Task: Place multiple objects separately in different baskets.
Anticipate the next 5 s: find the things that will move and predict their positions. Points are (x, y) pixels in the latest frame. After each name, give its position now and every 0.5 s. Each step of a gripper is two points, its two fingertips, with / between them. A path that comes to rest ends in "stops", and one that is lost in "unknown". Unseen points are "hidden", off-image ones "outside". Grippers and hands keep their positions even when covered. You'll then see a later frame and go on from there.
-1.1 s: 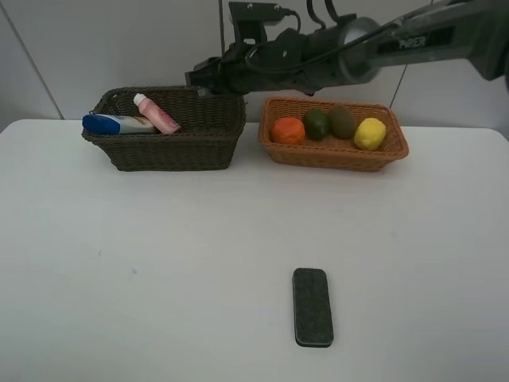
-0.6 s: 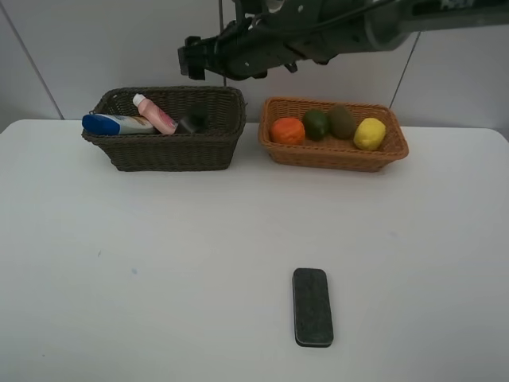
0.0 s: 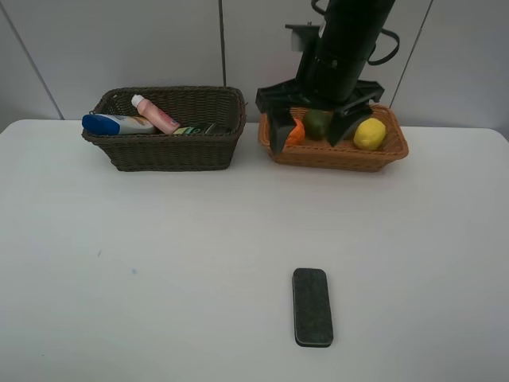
black and blue board eraser: (313, 307) (313, 307) (312, 307) (311, 303) (311, 304) (310, 306) (309, 214) (223, 38) (203, 53) (190, 105) (177, 121)
black robot gripper: (276, 154)/(332, 146) (290, 248)/(347, 239) (288, 302)/(347, 296) (272, 292)/(329, 290) (276, 299)/(329, 295) (289, 300)/(326, 296) (292, 208)/(324, 201) (212, 55)/(236, 55) (194, 67)/(218, 66) (222, 70)/(255, 74) (341, 53)/(390, 57)

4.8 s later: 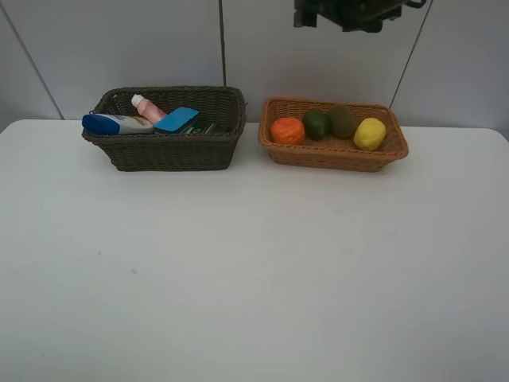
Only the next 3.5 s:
black robot gripper: (302, 24)/(350, 27) (415, 111)/(465, 118) (474, 177)/(496, 183) outside outside outside outside outside

